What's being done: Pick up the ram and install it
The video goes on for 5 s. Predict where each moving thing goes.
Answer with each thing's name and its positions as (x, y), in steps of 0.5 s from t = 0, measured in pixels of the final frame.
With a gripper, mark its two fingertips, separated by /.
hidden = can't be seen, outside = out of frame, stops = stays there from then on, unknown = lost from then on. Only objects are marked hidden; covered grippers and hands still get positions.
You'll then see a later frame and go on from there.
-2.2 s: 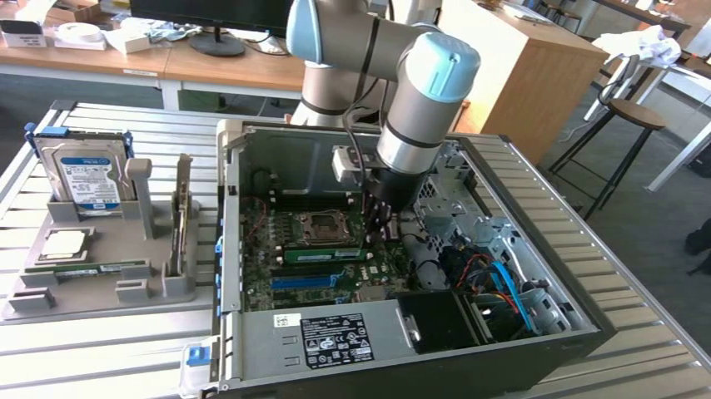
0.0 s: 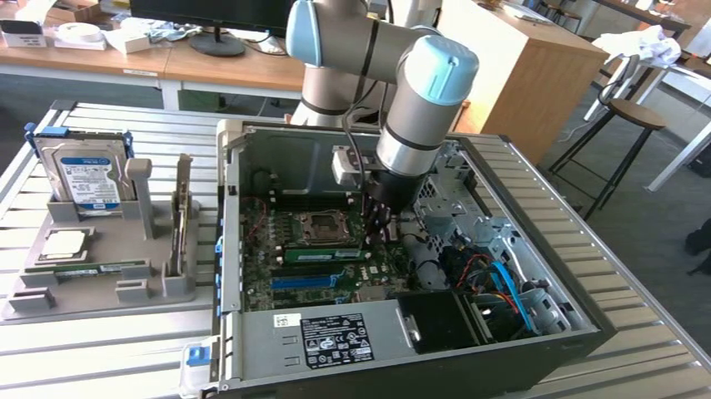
gripper: (364, 247)/(364, 247) (364, 247)/(364, 247) (364, 247)/(364, 247) (364, 247)/(364, 247) (365, 245)/(365, 245) (366, 242)/(366, 242) (367, 239)/(367, 239) (369, 235)/(369, 235) stops

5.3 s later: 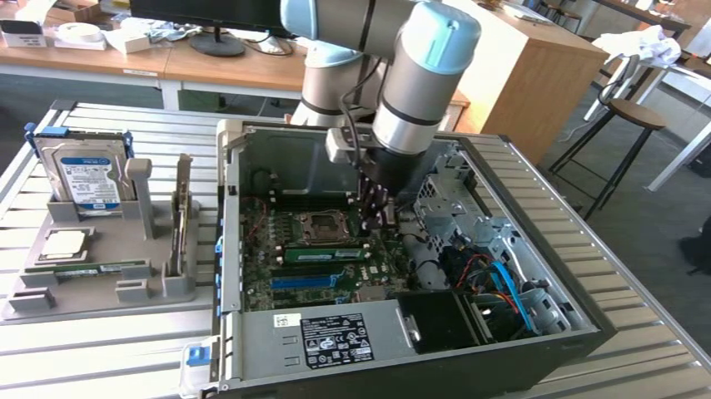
gripper: (361, 233)/(361, 233) (356, 233)/(356, 234) (350, 234)/(350, 234) (343, 234)/(343, 234) (336, 234)/(336, 234) (331, 234)/(331, 234) (326, 234)/(326, 234) (323, 234)/(323, 235) (323, 234)/(323, 235) (319, 235)/(319, 235) (316, 235)/(316, 235)

